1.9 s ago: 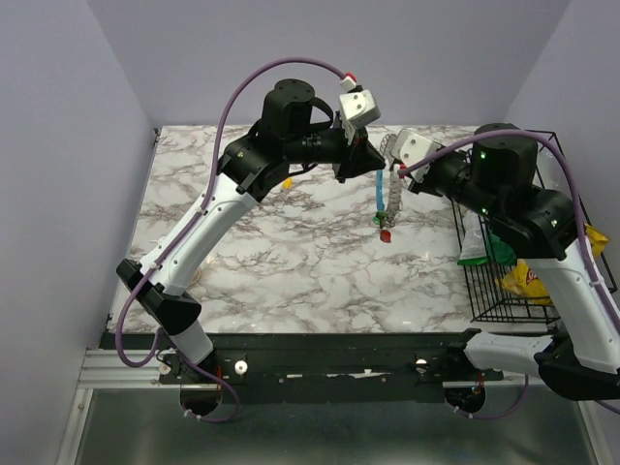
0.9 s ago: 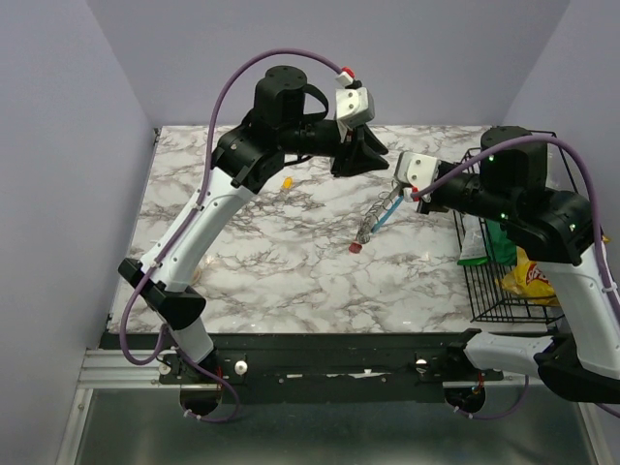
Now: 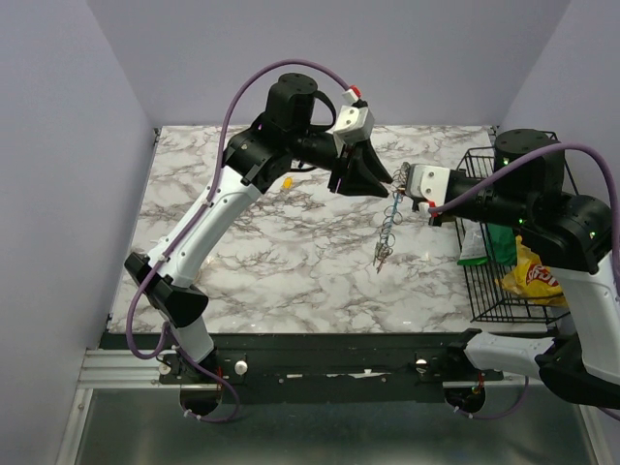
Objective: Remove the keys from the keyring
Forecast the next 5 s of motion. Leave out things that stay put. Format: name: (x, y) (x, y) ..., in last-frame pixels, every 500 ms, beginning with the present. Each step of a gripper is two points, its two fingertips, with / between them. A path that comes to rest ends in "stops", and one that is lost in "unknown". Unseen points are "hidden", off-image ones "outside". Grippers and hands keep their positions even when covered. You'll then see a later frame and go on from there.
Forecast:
large metal keyring with blue handle: (393, 210) (393, 213) (392, 218) (393, 214) (395, 208) (392, 203) (394, 201) (395, 199) (396, 197) (400, 196) (391, 198)
key with red tag: (380, 265) (382, 268) (387, 284) (387, 276) (391, 265) (392, 258) (387, 257) (381, 256) (374, 246) (394, 244) (418, 237)
key with green tag: (377, 256) (379, 258) (384, 264) (385, 262) (387, 253) (388, 247) (386, 245) (383, 243) (376, 233) (393, 233) (413, 233)
robot's left gripper: (392, 181)/(390, 193) (396, 189)/(393, 199) (398, 197)/(395, 203) (397, 200)/(397, 200) (397, 188)/(397, 188) (395, 182)/(395, 182) (395, 180)/(395, 180) (399, 174)/(399, 174) (401, 179)/(401, 179) (402, 178)/(402, 178) (398, 187)/(398, 187)
robot's right gripper: (400, 188)/(400, 188) (401, 192)/(401, 192) (401, 192)/(401, 192) (401, 191)/(401, 191) (413, 188)/(413, 188) (411, 192)/(411, 192) (406, 195)/(406, 195) (411, 189)/(411, 189) (409, 180)/(409, 180) (410, 177)/(410, 177) (404, 187)/(404, 187)

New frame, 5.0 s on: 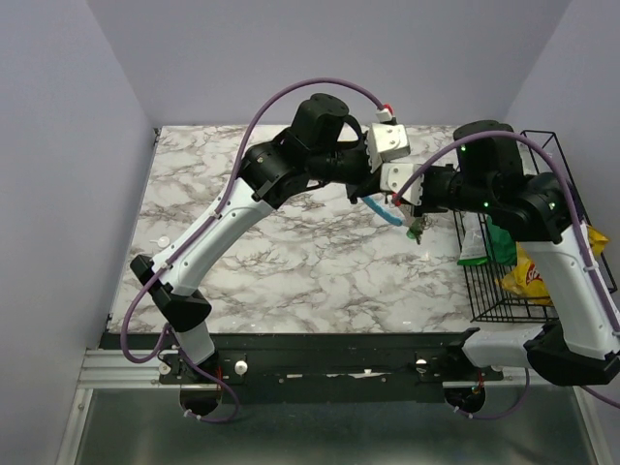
large metal keyring with blue handle: (391, 198) (403, 204) (398, 205) (415, 197) (414, 193) (400, 191) (398, 194) (398, 198) (399, 203) (396, 215) (397, 219)
key with red tag: (418, 237) (404, 256) (364, 256) (398, 244) (400, 241) (379, 244) (378, 250) (381, 255) (389, 260) (386, 275) (378, 269)
key with green tag: (413, 232) (391, 249) (372, 252) (393, 244) (392, 239) (377, 238) (377, 241) (381, 245) (385, 252) (384, 262) (375, 258)
robot's left gripper: (396, 188)/(396, 188) (399, 183)/(399, 183) (401, 182)/(402, 185) (401, 180)/(404, 190) (390, 168)/(394, 180) (387, 162)/(392, 174) (390, 165)/(394, 181) (395, 167)/(398, 185) (386, 161)/(387, 179) (396, 175)/(393, 194) (398, 187)/(393, 201)
robot's right gripper: (402, 188)/(402, 188) (398, 193)/(398, 193) (404, 189)/(404, 189) (419, 177)/(419, 177) (432, 170)/(432, 170) (408, 169)/(408, 169) (402, 169)/(402, 169) (401, 174)/(401, 174) (400, 181)/(400, 181) (397, 188)/(397, 188) (398, 189)/(398, 189)

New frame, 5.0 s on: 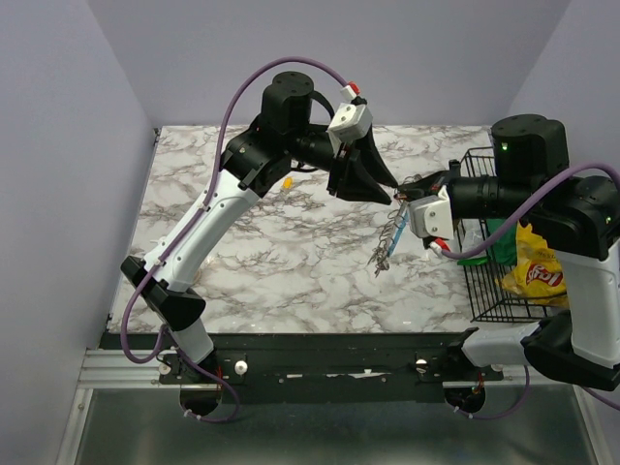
large metal keyring with blue handle: (397, 219) (396, 211) (395, 213) (396, 214) (395, 211) (397, 204) (418, 198) (412, 197) (403, 203) stops
key with red tag: (378, 269) (371, 265) (373, 275) (387, 280) (384, 275) (362, 240) (389, 222) (387, 219) (373, 237) (366, 250) (368, 255)
key with green tag: (375, 258) (375, 258) (373, 256) (384, 261) (378, 254) (365, 232) (388, 218) (379, 217) (369, 231) (365, 239) (366, 243)
robot's left gripper: (398, 187)/(393, 200) (398, 188)/(393, 203) (400, 185)/(395, 199) (398, 194)/(398, 194) (399, 194)/(399, 194) (397, 183)/(397, 183) (392, 179)/(392, 179) (392, 174)/(392, 184) (406, 182)/(404, 197) (406, 193)/(403, 208) (406, 197)/(406, 198)
robot's right gripper: (398, 189)/(398, 189) (401, 183)/(401, 183) (400, 184)/(400, 184) (399, 183)/(399, 183) (403, 179)/(403, 179) (410, 177)/(410, 177) (429, 172)/(429, 172) (428, 171)/(428, 171) (411, 180)/(411, 180) stops

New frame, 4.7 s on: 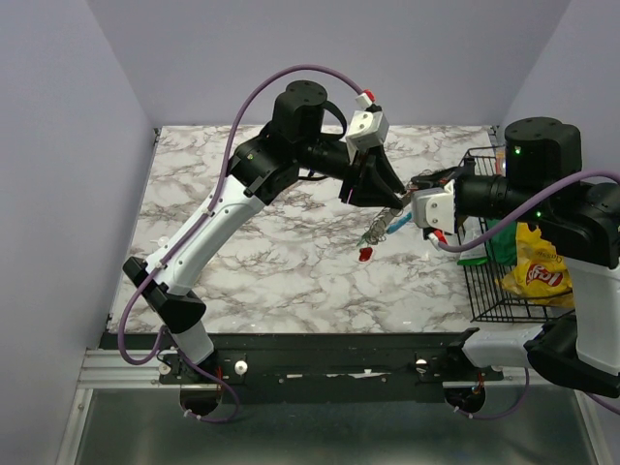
large metal keyring with blue handle: (403, 206) (405, 208) (406, 209) (405, 210) (405, 210) (395, 212) (376, 221) (359, 230) (353, 235) (357, 227) (361, 225)
key with red tag: (365, 253) (371, 256) (374, 258) (372, 258) (372, 257) (349, 243) (335, 242) (323, 240) (319, 232) hidden hidden
key with green tag: (364, 240) (368, 245) (371, 249) (374, 253) (372, 248) (356, 232) (342, 234) (330, 235) hidden hidden hidden
robot's left gripper: (406, 193)/(404, 204) (406, 198)/(406, 199) (406, 200)/(405, 205) (408, 199)/(407, 204) (410, 200)/(410, 200) (399, 197)/(399, 197) (375, 206)/(375, 206) (365, 214)/(365, 214) (359, 218)/(359, 218) (364, 207)/(364, 207) (365, 193)/(365, 193)
robot's right gripper: (410, 182)/(410, 182) (411, 184)/(411, 184) (412, 184)/(412, 184) (412, 184)/(412, 184) (412, 185)/(412, 185) (410, 194)/(410, 194) (390, 204)/(390, 204) (377, 219)/(377, 219) (366, 229)/(366, 229) (371, 219)/(371, 219) (371, 204)/(371, 204)

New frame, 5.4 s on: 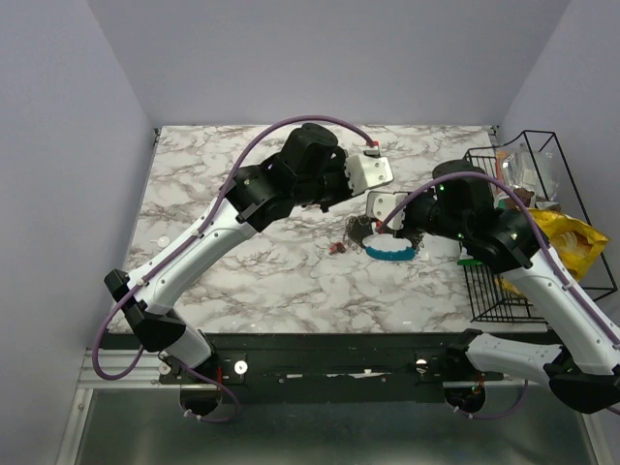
large metal keyring with blue handle: (386, 236) (379, 229) (393, 243) (389, 236) (384, 243) (387, 247) (389, 252) (394, 250) (399, 247) (405, 238) (407, 221)
key with red tag: (336, 248) (338, 228) (371, 248) (356, 254) (354, 274) (362, 285) (363, 292) (377, 295) (391, 295) (398, 285) (411, 265)
key with green tag: (345, 244) hidden hidden (355, 248) (355, 265) (367, 275) (374, 284) (382, 285) (391, 285) (399, 274) (412, 254)
robot's left gripper: (351, 186)/(351, 186) (350, 187)/(352, 192) (370, 187)/(371, 201) (385, 202)/(383, 214) (390, 217)/(387, 226) (393, 225)/(391, 229) (397, 226)/(395, 231) (399, 226)/(397, 231) (404, 225)/(402, 231) (410, 217)/(410, 222) (409, 206)/(409, 215)
robot's right gripper: (390, 202)/(390, 202) (396, 204)/(396, 204) (392, 214)/(392, 214) (393, 213)/(393, 213) (395, 213)/(395, 213) (396, 211)/(396, 211) (397, 217)/(397, 217) (396, 214)/(396, 214) (399, 210)/(399, 210) (409, 197)/(409, 197) (422, 178)/(422, 178)

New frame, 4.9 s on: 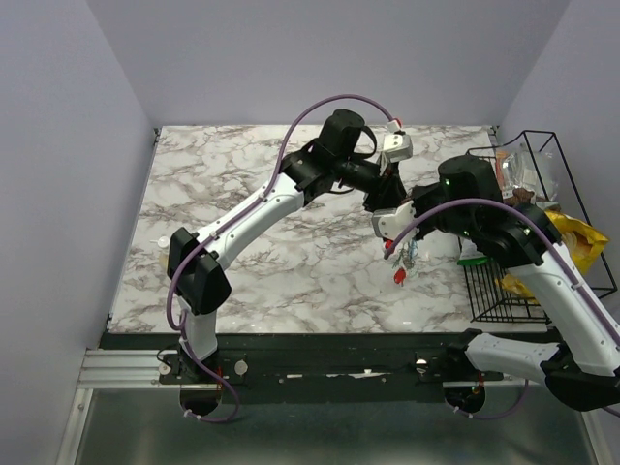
large metal keyring with blue handle: (408, 230) (404, 189) (394, 192) (388, 197) (384, 204) (380, 211) (379, 211) (385, 218) (386, 220) (383, 203) (377, 193)
key with red tag: (400, 275) (444, 230) (406, 241) (390, 251) (388, 262) (386, 274) (411, 259) (432, 266) hidden hidden hidden
key with green tag: (404, 264) (439, 223) (417, 239) (402, 249) (389, 255) (377, 261) (398, 245) (420, 244) (423, 243) (416, 225) (411, 212)
robot's left gripper: (413, 209)/(412, 216) (383, 193)/(382, 205) (368, 170)/(366, 184) (370, 166)/(363, 181) (368, 172)/(362, 186) (363, 166)/(358, 181) (383, 174)/(374, 187) (398, 211)/(390, 218) (396, 210)/(391, 214) (394, 201)/(389, 207) (380, 174)/(377, 180)
robot's right gripper: (415, 188)/(415, 188) (426, 150)/(426, 150) (420, 149)/(420, 149) (409, 161)/(409, 161) (397, 171)/(397, 171) (394, 173)/(394, 173) (395, 172)/(395, 172) (398, 171)/(398, 171) (404, 172)/(404, 172) (401, 174)/(401, 174) (398, 175)/(398, 175)

